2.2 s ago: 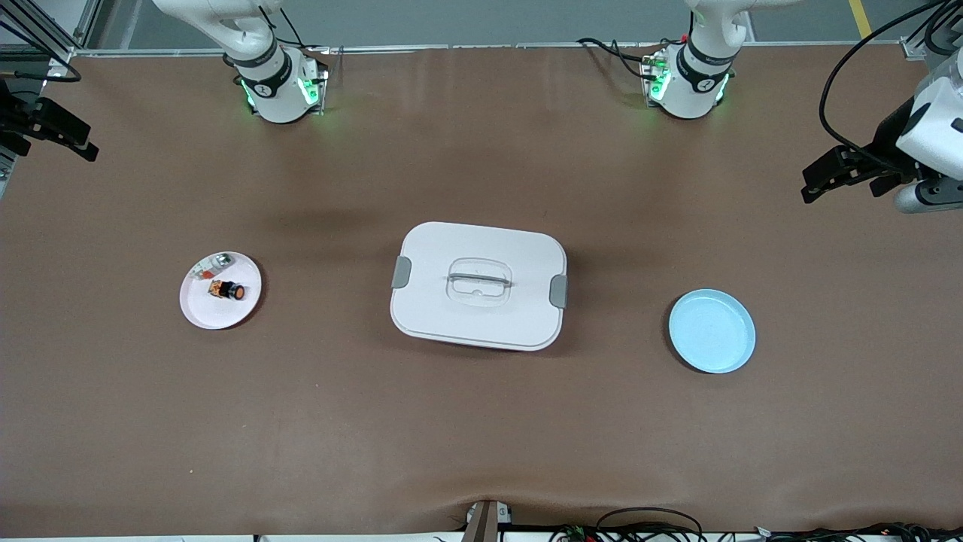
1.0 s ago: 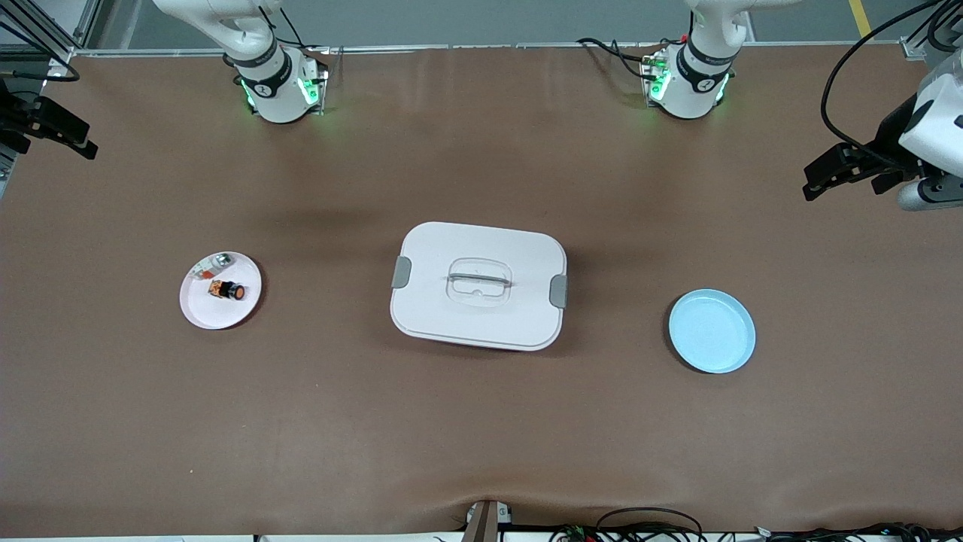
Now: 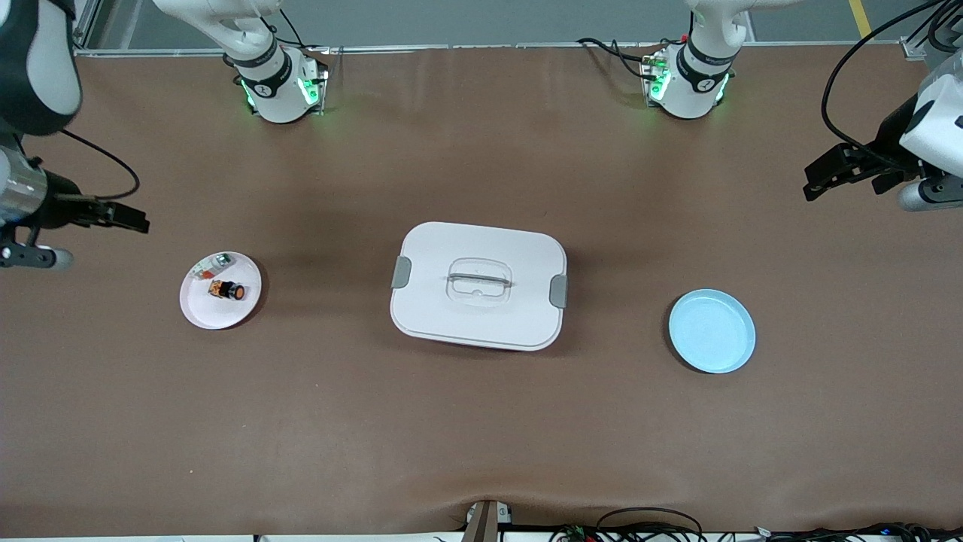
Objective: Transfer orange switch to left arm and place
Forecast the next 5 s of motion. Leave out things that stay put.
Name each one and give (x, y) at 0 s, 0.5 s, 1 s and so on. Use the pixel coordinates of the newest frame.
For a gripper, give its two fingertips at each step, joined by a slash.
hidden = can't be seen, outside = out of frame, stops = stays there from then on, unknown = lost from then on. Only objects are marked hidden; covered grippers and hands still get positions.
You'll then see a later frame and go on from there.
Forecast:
orange and black switch: (227, 289) (227, 289) (227, 289) (227, 289) (227, 289) (227, 289) (227, 289) (227, 289) (223, 282) (231, 258) (301, 232)
robot's right gripper: (93, 224)/(146, 229) (136, 263)/(183, 267) (167, 282)/(208, 287) (188, 285)/(225, 290) (199, 282)/(236, 287) (206, 281)/(242, 286) (214, 283)/(244, 286) (215, 285)/(242, 286) (207, 281)/(236, 281) (214, 249)/(246, 254) (278, 218)/(309, 232)

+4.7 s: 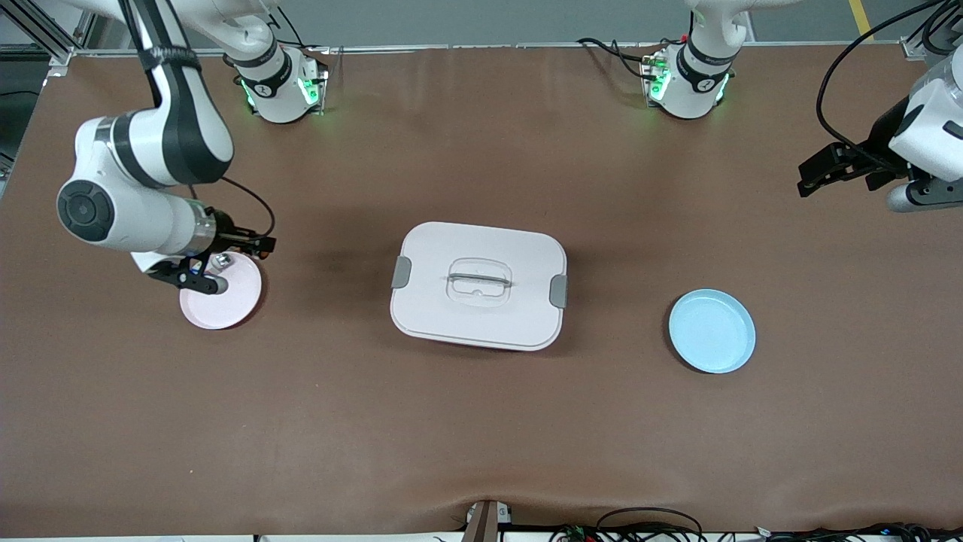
orange and black switch: (256, 245) (333, 222) (420, 201) (489, 196) (531, 193) (547, 190) stops
robot's left gripper: (803, 191)/(865, 186) (799, 191)/(862, 186) (754, 183)/(810, 185) (678, 189)/(724, 199) (624, 178)/(662, 191) (604, 161)/(636, 182) (574, 166)/(600, 188) (556, 174)/(582, 194) (537, 189)/(560, 205) (531, 197)/(546, 207) (531, 198)/(543, 206)
robot's right gripper: (240, 234)/(271, 243) (319, 204)/(348, 221) (414, 175)/(439, 199) (488, 174)/(507, 203) (545, 174)/(557, 208) (557, 173)/(567, 207) stops

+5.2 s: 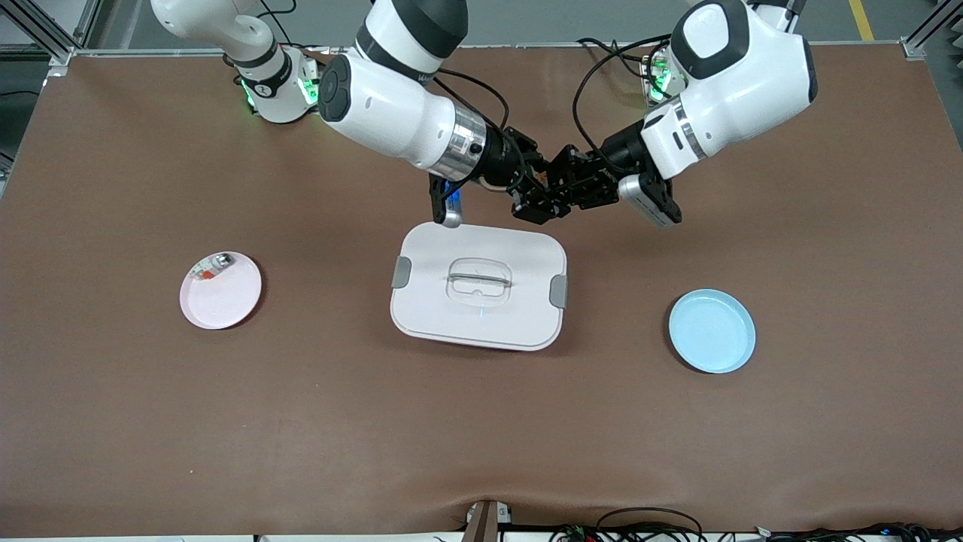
orange and black switch: (551, 193) (568, 212) (634, 247) (677, 274) (709, 297) (712, 309) (712, 318) stops
robot's left gripper: (532, 199)/(543, 207) (553, 213)/(566, 221) (619, 248)/(634, 255) (668, 277)/(683, 285) (711, 296)/(724, 307) (713, 311)/(721, 324) (713, 320)/(718, 334) (707, 319)/(711, 333) (709, 317)/(723, 354) (713, 318)/(743, 355) (754, 307)/(802, 333)
robot's right gripper: (557, 175)/(567, 211) (553, 169)/(565, 216) (526, 166)/(542, 213) (435, 177)/(462, 210) (320, 194)/(359, 210) (229, 208)/(278, 212) (130, 223)/(182, 224) (62, 217)/(118, 219) (43, 206)/(103, 209) stops

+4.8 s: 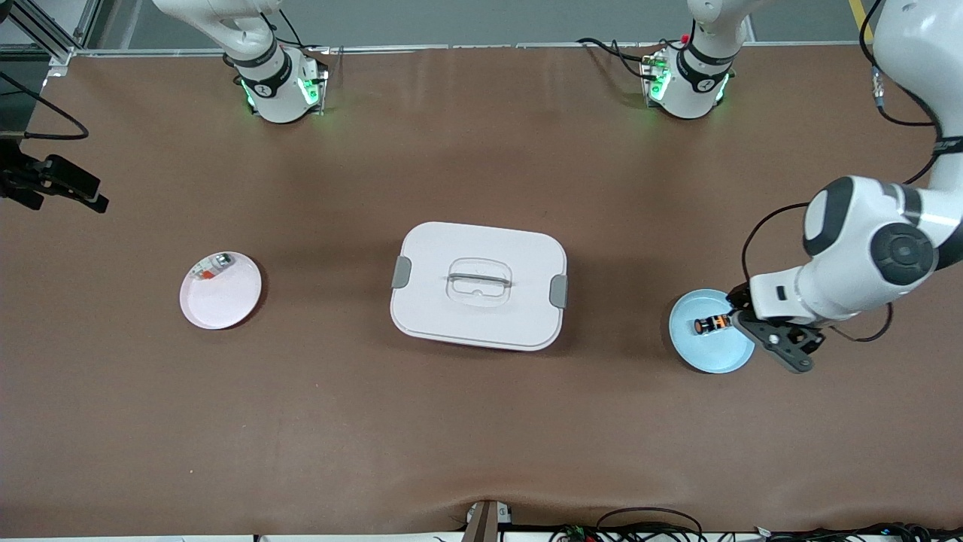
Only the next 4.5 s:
robot's left gripper: (732, 314)/(773, 347) (773, 297)/(829, 315) (818, 281)/(881, 292) (877, 260)/(948, 268) (846, 230)/(913, 233) (817, 197)/(883, 196) (807, 176)/(875, 175) (806, 181)/(872, 179) (811, 186)/(877, 183) (826, 187)/(891, 183)
robot's right gripper: (43, 204)/(104, 207) (43, 196)/(104, 199) (41, 190)/(100, 194) stops

